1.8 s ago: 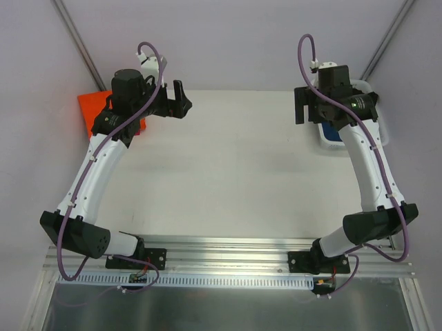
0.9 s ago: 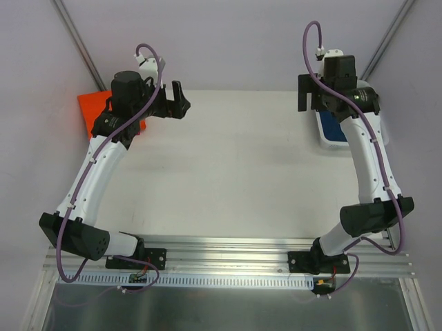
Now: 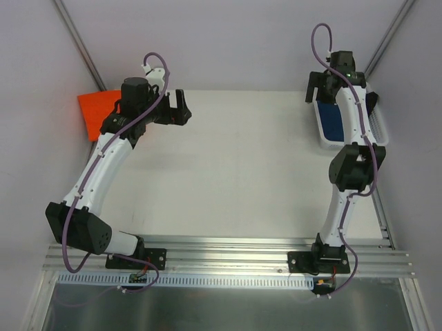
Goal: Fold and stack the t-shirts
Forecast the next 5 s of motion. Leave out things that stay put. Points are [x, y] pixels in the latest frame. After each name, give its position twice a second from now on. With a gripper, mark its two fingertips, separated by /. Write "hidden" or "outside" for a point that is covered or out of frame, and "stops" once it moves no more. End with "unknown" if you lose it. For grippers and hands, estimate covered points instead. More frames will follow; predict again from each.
navy blue t-shirt: [338, 120] [338, 120] [338, 120] [338, 120] [338, 120] [260, 122] [222, 142] [235, 176] stops
robot's left gripper: [167, 110]/[191, 113] [169, 117]/[192, 121] [169, 117]/[192, 121] [169, 118]/[192, 121] [169, 118]/[192, 121] [164, 128]/[188, 130] [139, 127]/[163, 121] [142, 128]/[164, 121] [141, 128]/[163, 121] [137, 128]/[159, 120] [136, 128]/[158, 120]
robot's right gripper: [310, 102]/[333, 105] [320, 104]/[336, 106] [321, 104]/[330, 105] [319, 109]/[320, 109] [321, 107]/[322, 108] [272, 86]/[272, 85] [237, 102]/[237, 102] [237, 124]/[253, 114] [223, 147]/[232, 143] [203, 167]/[213, 161] [211, 168]/[215, 165]

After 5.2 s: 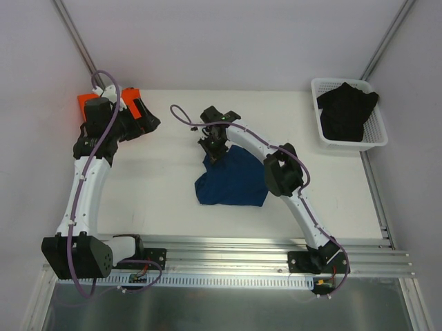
navy blue t-shirt: [235, 178] [235, 178] [235, 178] [235, 178] [235, 178] [230, 170] [188, 106] [189, 102] [209, 123] [197, 128] [199, 134]
robot's left gripper: [137, 128]/[158, 120] [149, 139]/[167, 131] [179, 144]/[184, 141] [201, 157]/[207, 154] [203, 162]/[208, 159] [204, 153]/[204, 153] [178, 49]/[179, 49] [185, 57]/[186, 57] [187, 47]/[188, 47] [184, 47]/[185, 48] [193, 55]/[194, 56]
robot's right gripper: [213, 165]/[213, 165] [211, 154]/[218, 148] [225, 121]/[237, 112] [234, 100]/[249, 95] [233, 98]/[248, 94] [238, 98]/[253, 94] [255, 99]/[270, 96] [258, 102]/[273, 98] [251, 107]/[266, 102] [243, 120]/[259, 115] [245, 106]/[261, 102]

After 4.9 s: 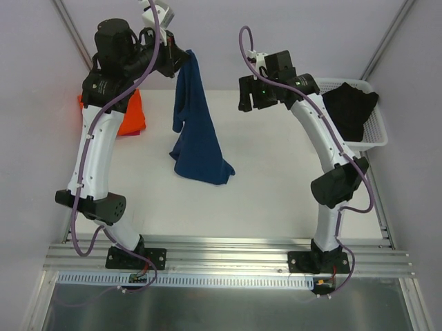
navy blue t-shirt: [198, 132] [211, 148] [201, 163] [196, 181] [196, 181] [196, 181] [196, 181] [197, 180] [198, 179] [219, 158] [241, 140]
robot's left gripper: [190, 54]/[191, 55] [237, 97]/[238, 98] [182, 117]/[187, 121] [173, 123]/[189, 131] [160, 158]/[174, 160] [140, 145]/[156, 144] [131, 137]/[147, 134] [123, 133]/[139, 128] [124, 132]/[140, 127] [129, 136]/[144, 131] [135, 133]/[148, 127]
robot's right gripper: [241, 108]/[257, 103] [283, 93]/[301, 92] [271, 102]/[288, 102] [250, 115]/[265, 113] [224, 133]/[238, 131] [197, 167]/[209, 165] [177, 183]/[187, 178] [185, 186]/[194, 179] [194, 172]/[194, 172] [220, 119]/[220, 119] [280, 115]/[285, 114]

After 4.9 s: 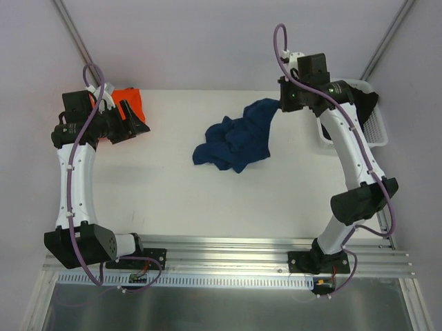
navy blue t-shirt: [240, 139] [249, 149] [249, 149] [249, 149] [249, 149] [249, 149] [249, 149] [249, 149] [249, 149] [247, 145] [250, 138]
robot's left gripper: [135, 133]/[148, 128] [136, 132]/[149, 126] [136, 131]/[150, 125] [135, 131]/[149, 125] [135, 131]/[150, 125] [138, 135]/[151, 129] [140, 135]/[154, 127] [131, 131]/[147, 125] [130, 132]/[145, 125] [131, 133]/[146, 126] [147, 140]/[160, 133]
robot's right gripper: [279, 106]/[280, 106] [248, 148]/[259, 144] [222, 177]/[233, 171] [230, 165]/[237, 161] [231, 159]/[231, 159] [240, 114]/[240, 114] [238, 122]/[252, 110] [216, 156]/[225, 148] [220, 158]/[226, 152] [226, 142]/[226, 142] [251, 78]/[251, 78]

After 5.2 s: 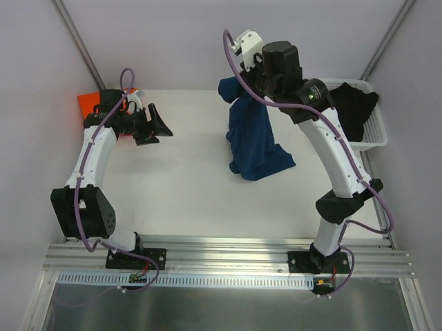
navy blue t-shirt: [254, 136] [228, 140] [221, 147] [260, 158] [243, 156] [212, 154] [220, 160] [227, 159] [235, 160] stops
robot's left gripper: [158, 140]/[171, 133] [133, 135]/[146, 127] [136, 139]/[148, 130] [152, 139]/[165, 131] [135, 131]/[146, 121] [134, 132]/[146, 121] [150, 139]/[161, 130] [161, 147]/[172, 139] [160, 139]/[171, 131] stops
robot's right gripper: [252, 77]/[252, 77] [188, 100]/[188, 100] [276, 56]/[276, 56] [248, 117]/[248, 117] [216, 98]/[216, 98] [206, 97]/[206, 97] [235, 110]/[235, 110] [272, 118]/[274, 117] [268, 132]/[281, 128] [277, 126]/[287, 124] [250, 128]/[259, 125]

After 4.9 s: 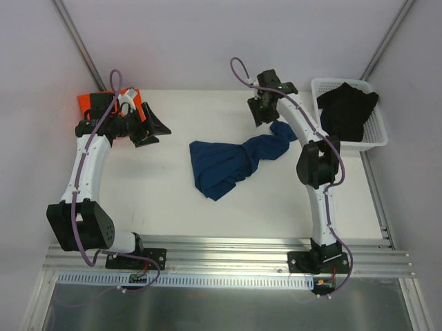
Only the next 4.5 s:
navy blue t-shirt: [235, 160] [235, 160] [235, 160] [235, 160] [235, 160] [235, 160] [235, 160] [235, 160] [227, 156] [216, 146]
robot's left gripper: [159, 139]/[170, 131] [156, 138]/[167, 129] [152, 137]/[164, 129] [153, 137]/[164, 129] [153, 138]/[164, 129] [150, 137]/[162, 128] [148, 137]/[159, 128] stops
robot's right gripper: [257, 126]/[266, 123] [240, 140]/[248, 136] [242, 149]/[248, 146] [246, 142]/[246, 142] [228, 106]/[229, 106] [235, 153]/[244, 148] [239, 146]/[247, 141] [245, 149]/[248, 147] [240, 125]/[241, 125] [240, 84]/[240, 84]

